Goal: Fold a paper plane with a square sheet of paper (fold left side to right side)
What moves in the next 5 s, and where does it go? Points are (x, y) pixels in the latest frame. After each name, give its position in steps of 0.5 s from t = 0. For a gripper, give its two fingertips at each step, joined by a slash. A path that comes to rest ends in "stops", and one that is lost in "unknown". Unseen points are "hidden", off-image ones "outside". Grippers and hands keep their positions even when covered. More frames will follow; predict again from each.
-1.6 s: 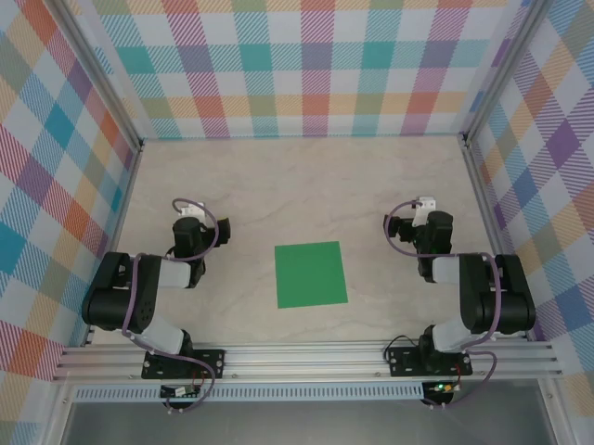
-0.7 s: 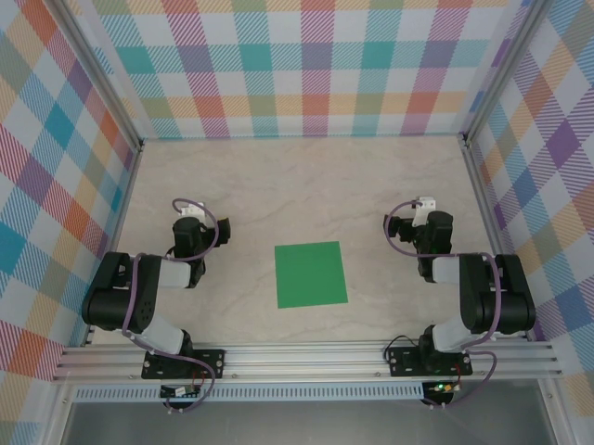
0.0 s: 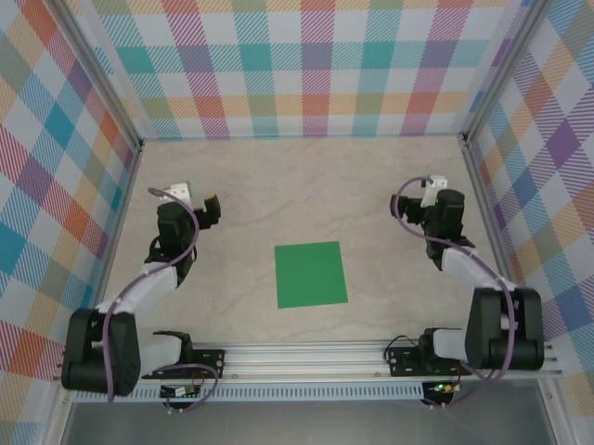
green square paper sheet: (311, 274) (311, 274) (311, 274) (311, 274) (312, 274) (313, 271) (318, 259) (323, 246) (329, 228) stops
robot's left gripper: (177, 203)/(210, 199) (263, 231)/(294, 238) (281, 280)/(311, 284) (283, 289)/(312, 289) (283, 290)/(312, 290) (283, 290)/(311, 290) (280, 284)/(308, 284) (250, 241)/(272, 231) (272, 205)/(280, 213) (288, 212)/(290, 228) (287, 213)/(290, 230)
robot's right gripper: (397, 197)/(429, 197) (380, 216)/(408, 223) (328, 252)/(358, 253) (313, 253)/(343, 251) (310, 258)/(341, 255) (305, 264)/(334, 260) (312, 269)/(320, 268) (322, 244)/(326, 244) (334, 218)/(334, 213) (336, 223)/(335, 218) (345, 226)/(345, 221)

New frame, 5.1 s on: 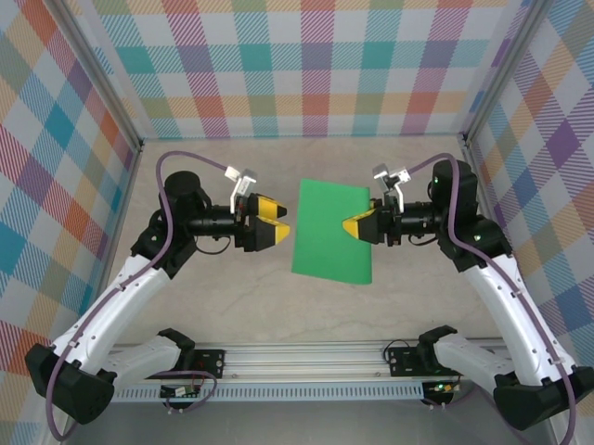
green square paper sheet: (332, 231) (329, 227) (325, 230) (320, 261) (308, 271) (302, 262) (305, 257) (308, 258) (314, 257) stops
robot's left gripper: (287, 213)/(290, 230) (299, 221)/(300, 235) (303, 228)/(303, 228) (293, 261)/(293, 261) (282, 269)/(282, 269) (276, 261)/(276, 261) (279, 255)/(279, 255) (281, 253)/(289, 251) (300, 252)/(309, 250) stops
robot's right gripper: (344, 225)/(344, 220) (337, 220)/(337, 215) (336, 220)/(347, 206) (341, 234)/(366, 233) (325, 246)/(346, 255) (312, 240)/(332, 249) (307, 241)/(327, 251) (309, 245)/(330, 254) (309, 245)/(329, 254) (317, 232)/(337, 243) (314, 238)/(321, 244)

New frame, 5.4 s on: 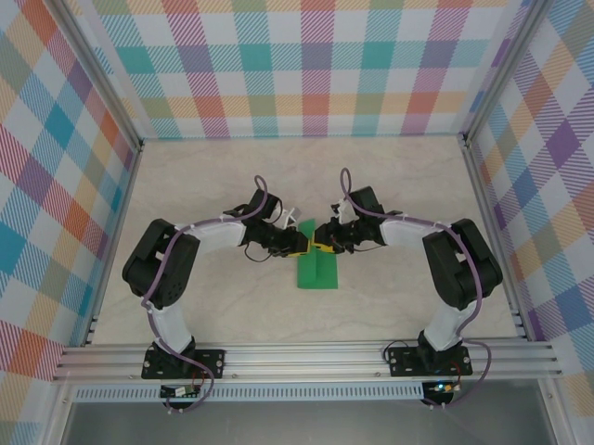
robot's left gripper: (306, 253)/(310, 252) (305, 253)/(311, 251) (285, 249)/(300, 245) (293, 255)/(310, 251) (298, 257)/(314, 253) stops
robot's right gripper: (311, 243)/(315, 246) (315, 246)/(315, 246) (326, 248)/(326, 248) (332, 251)/(332, 251) (334, 251)/(334, 251) (332, 250)/(340, 253) (339, 246)/(351, 249) (340, 249)/(352, 252) stops

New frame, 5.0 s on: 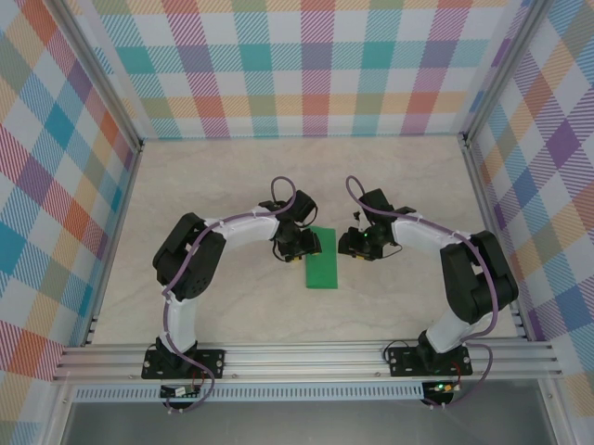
robot's left gripper: (301, 259)/(315, 254) (301, 259)/(315, 255) (301, 259)/(315, 255) (301, 259)/(316, 255) (301, 259)/(316, 255) (301, 259)/(316, 255) (301, 259)/(316, 255) (301, 259)/(316, 255) (301, 259)/(316, 255) (301, 259)/(316, 255) (296, 240)/(314, 235)
robot's right gripper: (341, 253)/(353, 256) (341, 252)/(353, 256) (341, 252)/(353, 256) (341, 252)/(352, 255) (341, 252)/(352, 255) (339, 251)/(349, 254) (338, 251)/(348, 254) (335, 253)/(335, 253) (333, 260)/(333, 260) stops

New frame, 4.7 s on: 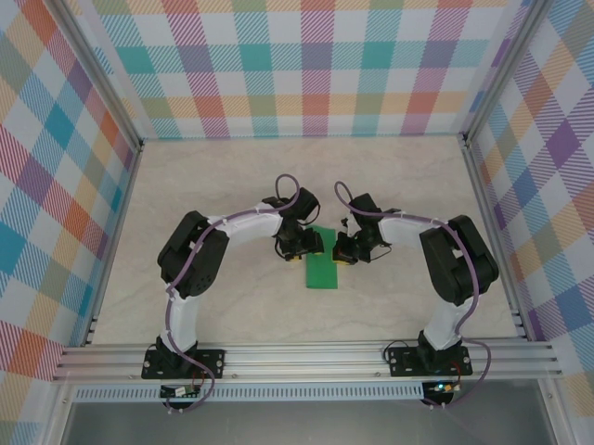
robot's left gripper: (301, 258)/(318, 254) (311, 234)/(318, 231) (321, 252)/(324, 251) (317, 254)/(320, 253) (312, 258)/(315, 257) (308, 257)/(312, 256) (300, 249)/(303, 248) (316, 246)/(318, 245) (311, 246)/(313, 245) (298, 239)/(301, 238) (308, 233)/(311, 232)

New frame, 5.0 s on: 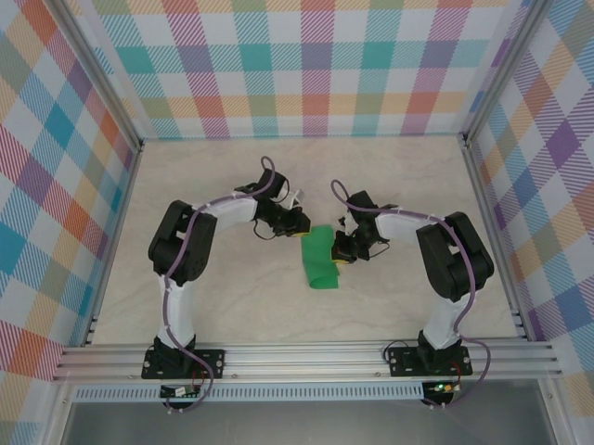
robot's left gripper: (308, 233)/(311, 232) (307, 235)/(309, 234) (296, 224)/(298, 224) (313, 232)/(316, 232) (317, 250)/(320, 249) (318, 250)/(321, 249) (318, 250)/(321, 249) (319, 250)/(322, 249) (319, 246)/(323, 245) (320, 254)/(323, 254) (318, 261)/(320, 261)
robot's right gripper: (334, 261)/(334, 261) (334, 261)/(334, 261) (333, 261)/(334, 261) (333, 261)/(333, 261) (333, 261)/(333, 261) (327, 233)/(327, 233) (323, 235)/(323, 235) stops

